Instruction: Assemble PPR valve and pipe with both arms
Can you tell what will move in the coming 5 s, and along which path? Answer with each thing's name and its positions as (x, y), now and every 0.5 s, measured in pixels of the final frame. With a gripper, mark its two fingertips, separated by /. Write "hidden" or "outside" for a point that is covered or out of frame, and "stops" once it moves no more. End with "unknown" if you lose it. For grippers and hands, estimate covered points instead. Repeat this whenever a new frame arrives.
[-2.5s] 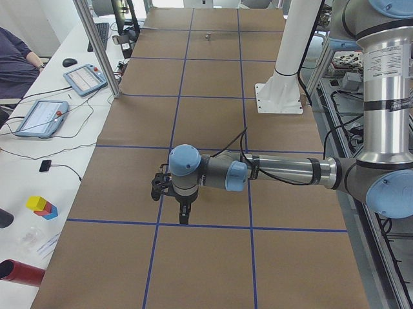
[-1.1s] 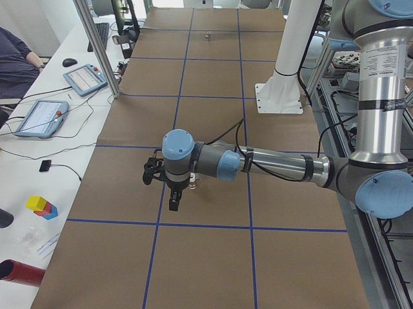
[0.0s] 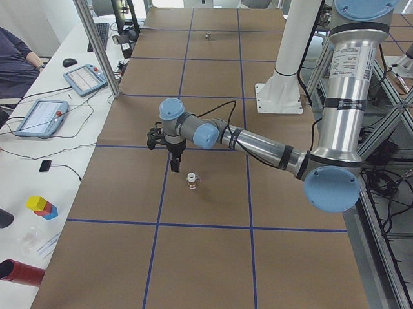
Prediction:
white and brass PPR valve: (192, 181) (192, 181) (192, 181) (192, 181) (192, 181) (192, 177) (192, 170) (191, 155) (189, 127) (188, 100) (190, 85)
robot's left gripper: (177, 171)/(180, 154) (184, 179)/(187, 162) (188, 185)/(190, 169) (188, 190)/(191, 174) (191, 188)/(193, 172) (191, 184)/(193, 174) (192, 181)/(193, 173) (187, 149)/(188, 142) (190, 104)/(190, 99) (185, 85)/(185, 80) (190, 86)/(190, 81)

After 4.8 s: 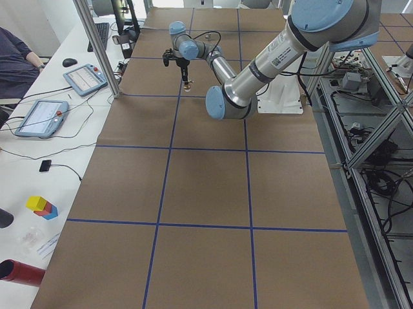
white and brass PPR valve: (187, 84) (193, 87) (194, 89) stops
robot's left gripper: (187, 85)/(187, 80) (193, 87)/(193, 83) (193, 90)/(193, 85) (193, 92)/(193, 87) (193, 91)/(193, 87) (193, 91)/(193, 87) (193, 92)/(193, 82) (193, 90)/(193, 80) (186, 89)/(186, 78) (185, 95)/(186, 83) (185, 95)/(187, 83)
robot's right gripper: (203, 7)/(202, 1) (202, 6)/(202, 1) (202, 6)/(201, 1) (202, 6)/(201, 1) (202, 6)/(201, 1) (202, 6)/(201, 1) (202, 6)/(201, 1) (202, 6)/(201, 0) (201, 8)/(200, 3) (200, 20)/(198, 14) (206, 29)/(201, 24)

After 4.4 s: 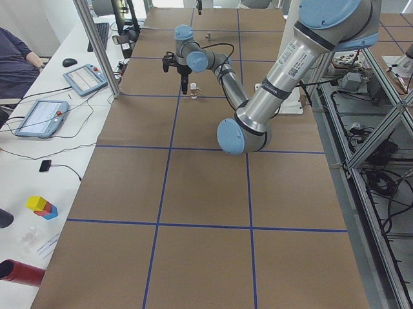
small metal pipe fitting: (208, 36) (208, 36) (208, 36) (208, 36) (208, 36) (208, 36) (208, 36) (207, 35) (207, 35) (201, 36) (193, 37)
robot's left gripper: (185, 94)/(186, 82) (185, 95)/(187, 83) (186, 96)/(188, 84) (187, 96)/(188, 84) (187, 96)/(188, 84) (187, 96)/(189, 84) (187, 96)/(189, 84) (187, 96)/(189, 84) (188, 97)/(189, 84) (188, 98)/(189, 85) (183, 109)/(186, 97)
robot's right gripper: (200, 17)/(198, 11) (204, 27)/(200, 22) (210, 34)/(206, 29) (212, 38)/(207, 33) (210, 39)/(206, 36) (210, 40)/(207, 37) (211, 40)/(208, 37) (211, 39)/(208, 37) (209, 38)/(208, 37) (200, 27)/(199, 26) (189, 28)/(189, 26)

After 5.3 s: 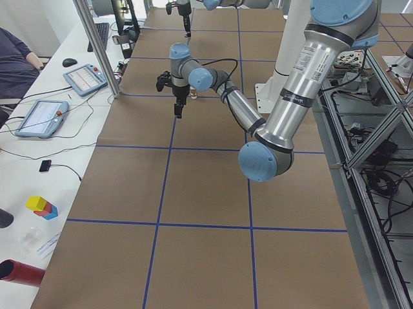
small metal pipe fitting: (188, 37) (188, 55) (188, 71) (189, 73) (189, 76) (190, 77) (190, 77) stops
robot's left gripper: (179, 119)/(184, 106) (172, 130)/(179, 116) (170, 134)/(178, 120) (172, 138)/(180, 124) stops
robot's right gripper: (189, 39)/(189, 37) (189, 57)/(190, 55) (189, 78)/(190, 75) (190, 81)/(191, 79) (190, 81)/(191, 79) stops

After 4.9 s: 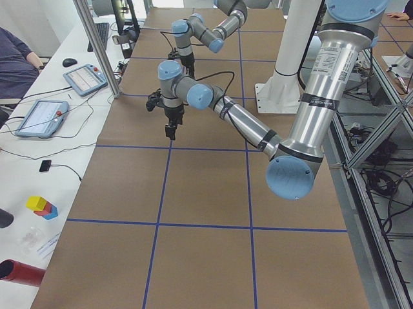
robot's left gripper: (173, 139)/(180, 125) (173, 140)/(180, 126) (173, 140)/(180, 126) (172, 140)/(179, 126) (171, 140)/(180, 127) (162, 156)/(173, 142) (166, 196)/(176, 177) (174, 220)/(182, 199) (181, 229)/(188, 207) (169, 225)/(177, 204) (166, 223)/(174, 202)
robot's right gripper: (192, 84)/(193, 82) (192, 84)/(193, 82) (192, 85)/(193, 79) (190, 85)/(192, 77) (189, 67)/(191, 60) (187, 41)/(188, 35) (191, 20)/(190, 15) (201, 13)/(199, 8) (201, 8)/(201, 3) (202, 3)/outside (204, 4)/(205, 0)

